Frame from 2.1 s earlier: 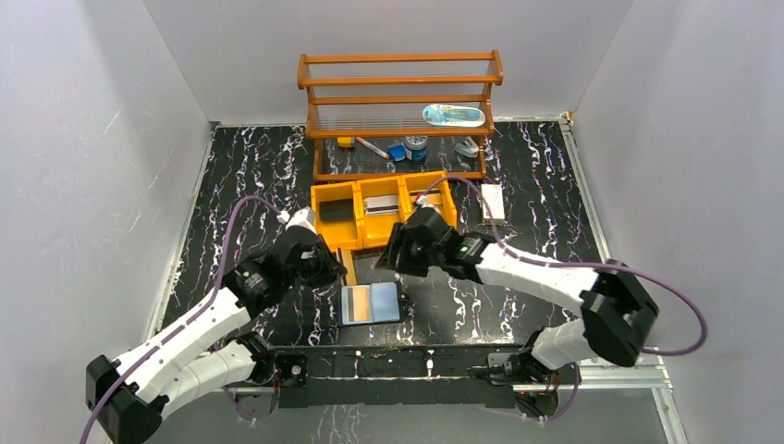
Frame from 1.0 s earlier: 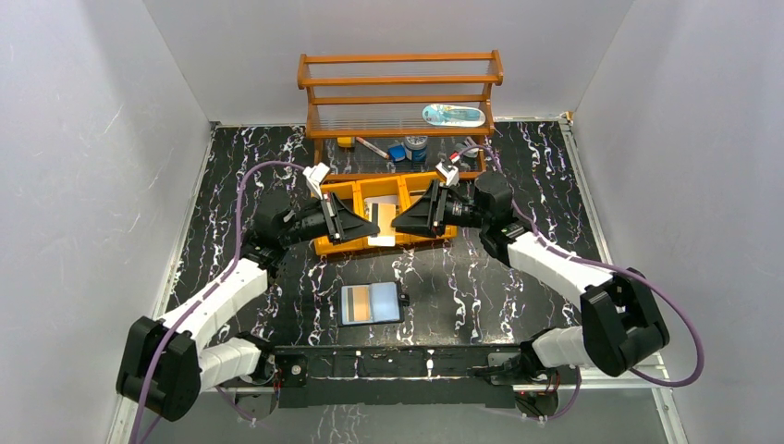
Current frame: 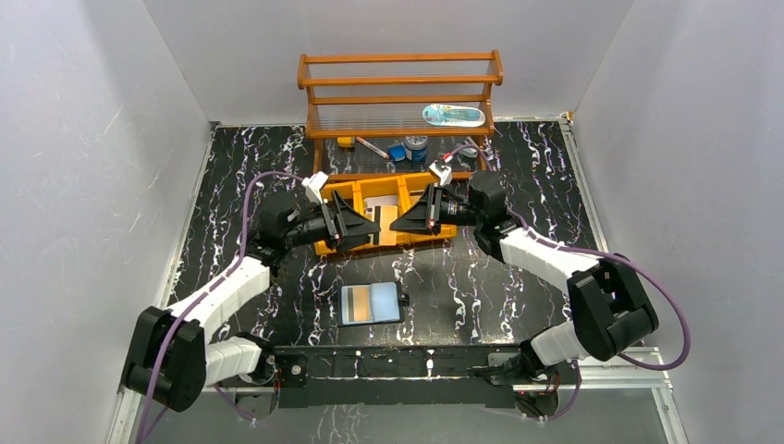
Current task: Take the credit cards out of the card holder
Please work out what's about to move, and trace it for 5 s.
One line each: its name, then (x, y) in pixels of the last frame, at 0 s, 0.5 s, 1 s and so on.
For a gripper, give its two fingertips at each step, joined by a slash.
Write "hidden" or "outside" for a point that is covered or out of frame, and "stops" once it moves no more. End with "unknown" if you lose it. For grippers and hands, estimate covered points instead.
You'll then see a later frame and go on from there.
first gold credit card: (385, 224) (408, 199) (434, 189) hidden hidden hidden hidden hidden hidden (420, 194) (420, 194)
robot's left gripper: (370, 238)/(380, 226) (314, 234)/(344, 225) (286, 238)/(322, 236) (284, 247)/(320, 246) stops
robot's right gripper: (391, 225)/(391, 225) (416, 197)/(416, 197) (439, 192)/(439, 192) (432, 187)/(432, 187) (430, 183)/(430, 183) (426, 185)/(426, 185) (425, 187)/(425, 186) (423, 192)/(424, 185) (425, 199)/(427, 189) (423, 201)/(427, 190) (409, 183)/(419, 173)

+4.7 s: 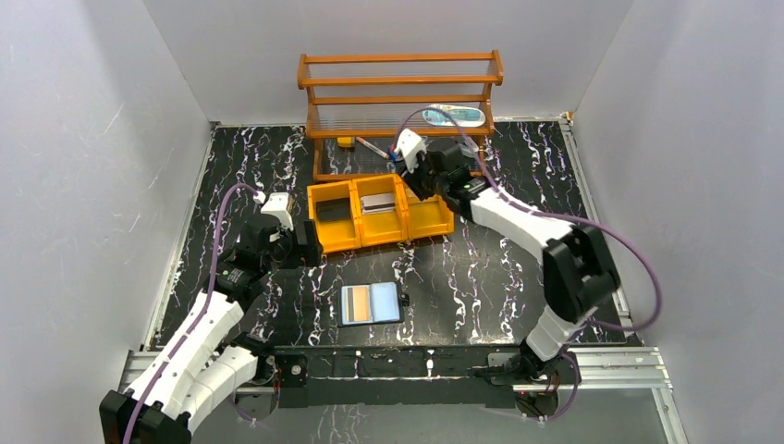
robot's left gripper: (285, 247)/(321, 246) (289, 254)/(324, 252) (314, 269)/(339, 263) (335, 287)/(348, 283) (341, 293)/(351, 289) (343, 297)/(352, 293) (346, 301)/(354, 298) stops
robot's right gripper: (410, 184)/(419, 173) (391, 250)/(402, 251) (373, 274)/(383, 277) (366, 294)/(373, 297) (362, 300)/(368, 303) (363, 301)/(370, 303) (363, 302)/(368, 304) (364, 302)/(367, 303) stops

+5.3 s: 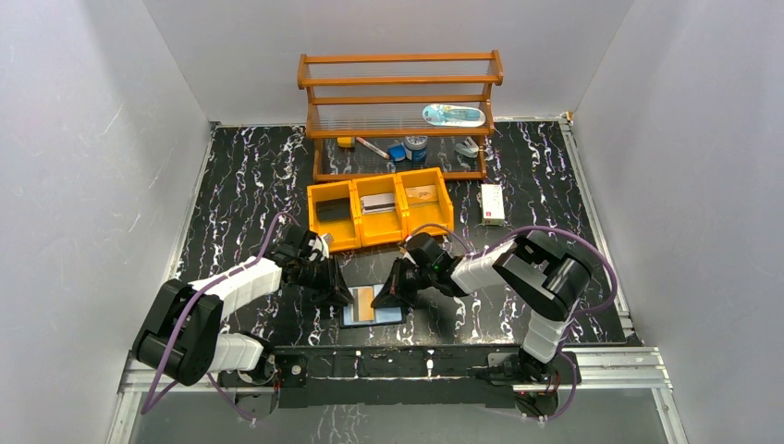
second gold credit card: (364, 304) (370, 304) (371, 304) (371, 304) (372, 304) (373, 303) (377, 299) (379, 293) (381, 287) hidden hidden
robot's left gripper: (346, 303)/(353, 300) (344, 302)/(354, 298) (359, 288)/(372, 285) (358, 297)/(371, 294) (359, 299)/(372, 297) (359, 300)/(372, 297) (356, 299)/(369, 297) (346, 293)/(361, 291) (335, 277)/(352, 274) (318, 276)/(345, 271) (288, 257)/(326, 253)
robot's right gripper: (373, 304)/(373, 304) (379, 305)/(379, 305) (380, 305)/(380, 305) (380, 305)/(380, 305) (374, 300)/(377, 303) (377, 300)/(379, 301) (378, 299)/(378, 299) (379, 296)/(379, 296) (384, 280)/(384, 280) (395, 257)/(395, 257) (427, 220)/(427, 220)

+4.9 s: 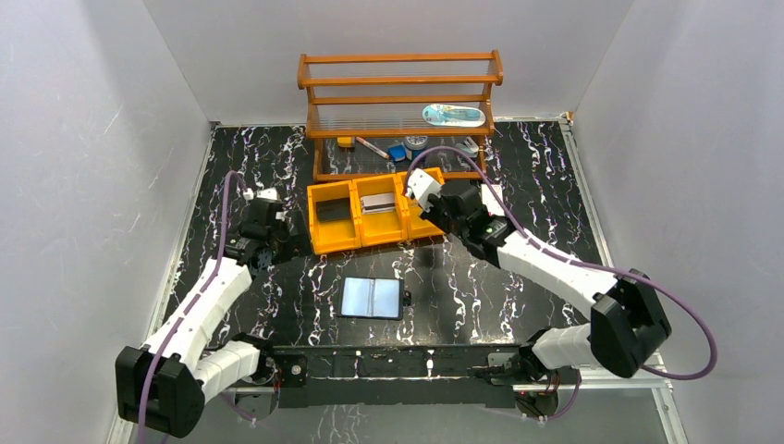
robot's right gripper: (437, 207)/(437, 207) (430, 199)/(430, 199) (423, 187)/(423, 187) (423, 187)/(423, 187) (422, 190)/(422, 190) (424, 197)/(425, 188) (426, 198)/(428, 187) (427, 201)/(429, 188) (420, 183)/(432, 162) (390, 210)/(414, 205) (359, 280)/(384, 277)

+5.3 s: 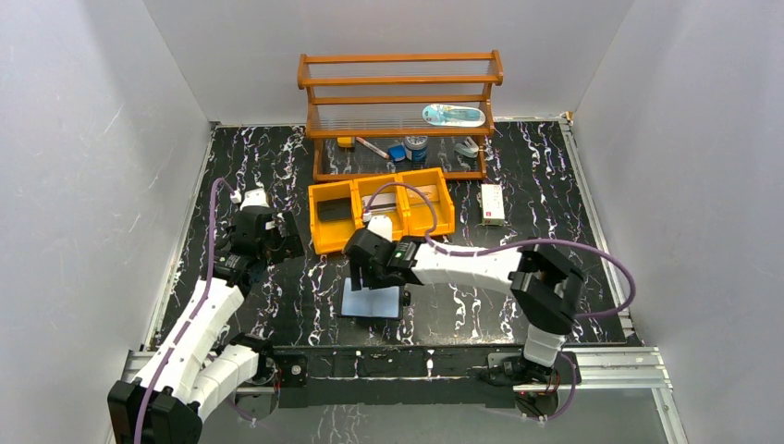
robot's left gripper: (259, 252)/(296, 242) (256, 251)/(294, 241) (256, 250)/(294, 240) (256, 250)/(294, 240) (261, 250)/(298, 241) (325, 276)/(348, 268) (340, 285)/(357, 276) (333, 284)/(352, 273) (334, 284)/(351, 275) (342, 296)/(358, 288) (349, 297)/(364, 290)
robot's right gripper: (356, 284)/(381, 281) (343, 298)/(372, 292) (344, 300)/(375, 293) (349, 299)/(370, 293) (355, 295)/(370, 293) (349, 292)/(369, 294) (352, 291)/(369, 294) (348, 288)/(370, 293) (353, 284)/(369, 287) (364, 292)/(378, 295) (363, 293)/(376, 296)

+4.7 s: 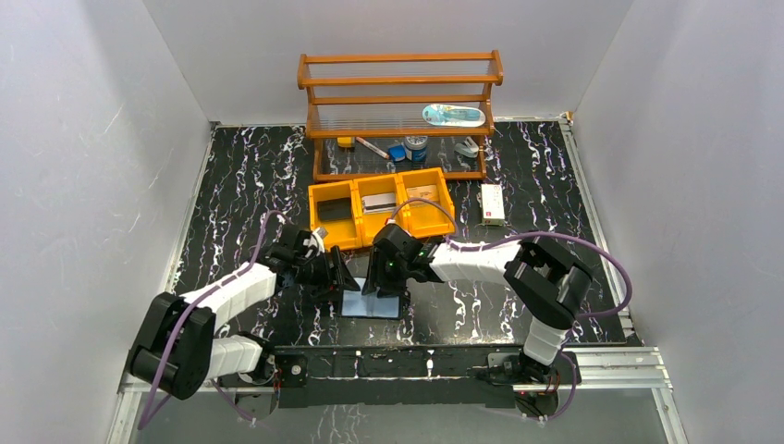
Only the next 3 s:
robot's left gripper: (343, 297)/(359, 288) (351, 297)/(364, 290) (360, 294)/(361, 293) (343, 293)/(362, 286) (344, 296)/(357, 291) (346, 297)/(359, 292) (308, 261)/(342, 251)
robot's right gripper: (363, 292)/(378, 295) (364, 293)/(376, 296) (363, 292)/(376, 296) (376, 290)/(396, 294) (377, 294)/(395, 297) (368, 293)/(384, 297) (389, 245)/(422, 248)

